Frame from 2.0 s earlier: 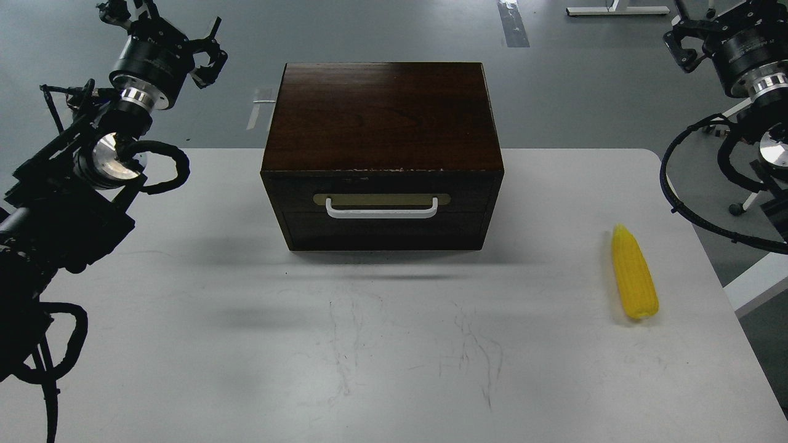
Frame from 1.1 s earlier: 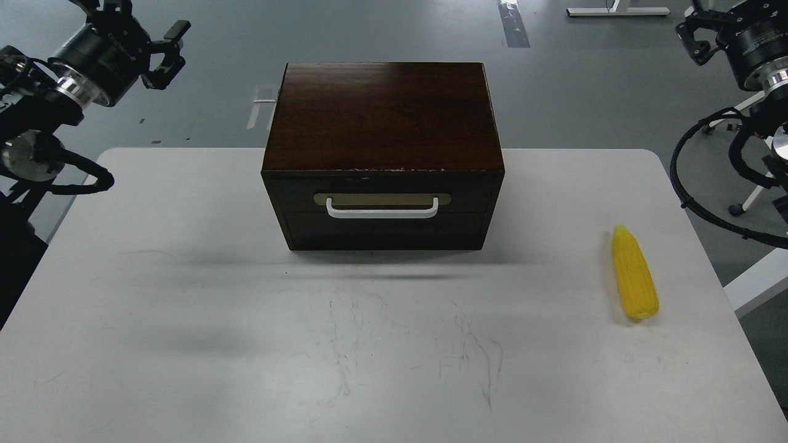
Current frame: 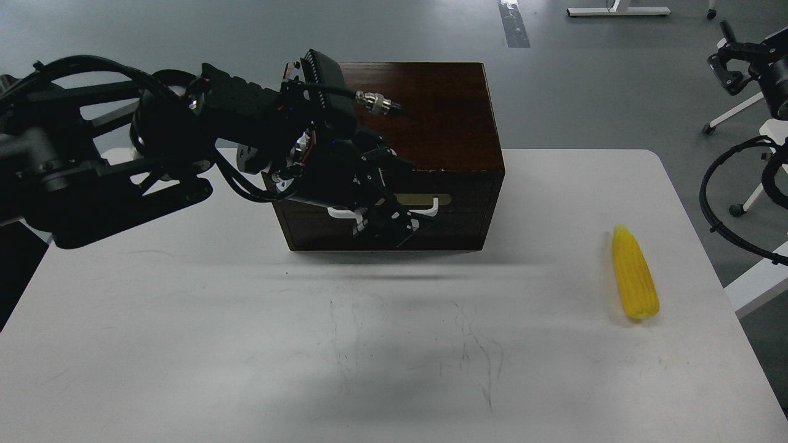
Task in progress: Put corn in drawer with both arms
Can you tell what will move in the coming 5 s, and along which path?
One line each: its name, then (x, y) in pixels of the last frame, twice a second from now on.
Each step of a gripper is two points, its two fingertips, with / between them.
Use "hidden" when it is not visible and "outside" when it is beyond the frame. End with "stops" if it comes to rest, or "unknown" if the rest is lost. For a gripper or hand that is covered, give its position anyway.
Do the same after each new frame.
robot's left gripper: (430, 228)/(414, 179) (425, 246)/(415, 203) (414, 239)/(404, 196) (397, 253)/(389, 209) (395, 255)/(387, 212) (401, 266)/(394, 222) (408, 278)/(404, 231) (416, 267)/(412, 219) (400, 264)/(394, 218) (391, 272)/(386, 228) (392, 276)/(387, 231)
robot's right gripper: outside/(727, 29) outside/(717, 48) outside/(720, 42) outside/(720, 41) outside/(725, 41) outside/(732, 39) outside/(742, 38) stops

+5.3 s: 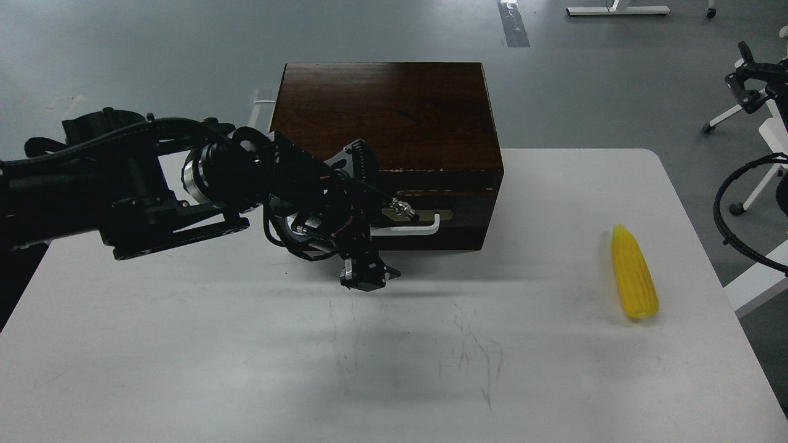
wooden drawer with white handle: (383, 207) (383, 212) (383, 216) (383, 219) stops
robot's left gripper: (396, 278)/(392, 232) (398, 284)/(394, 238) (409, 293)/(406, 246) (408, 301)/(405, 253) (406, 307)/(404, 258) (417, 314)/(415, 254) (459, 93)/(426, 88) outside outside outside outside
robot's right gripper: outside/(747, 42) outside/(750, 42) outside/(755, 41) outside/(759, 40) outside/(762, 39) outside/(768, 38) outside outside/(782, 16) (623, 144)/(665, 160) (627, 219)/(669, 225) (628, 236)/(663, 241)

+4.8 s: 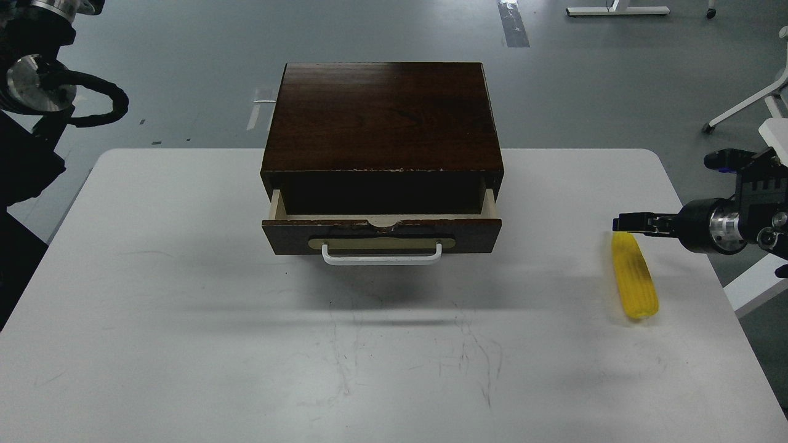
yellow corn cob: (634, 273) (634, 273) (631, 265) (599, 194) (513, 67) (427, 119) (394, 184) (402, 195) (404, 197) hidden hidden
robot's right gripper: (617, 225)/(656, 231) (615, 242)/(645, 246) (620, 260)/(627, 261) (612, 193)/(612, 193) (490, 49)/(490, 49) (411, 121)/(411, 121) (382, 188)/(382, 188) (388, 207)/(390, 185) (391, 220)/(394, 176) (316, 163)/(342, 99) outside

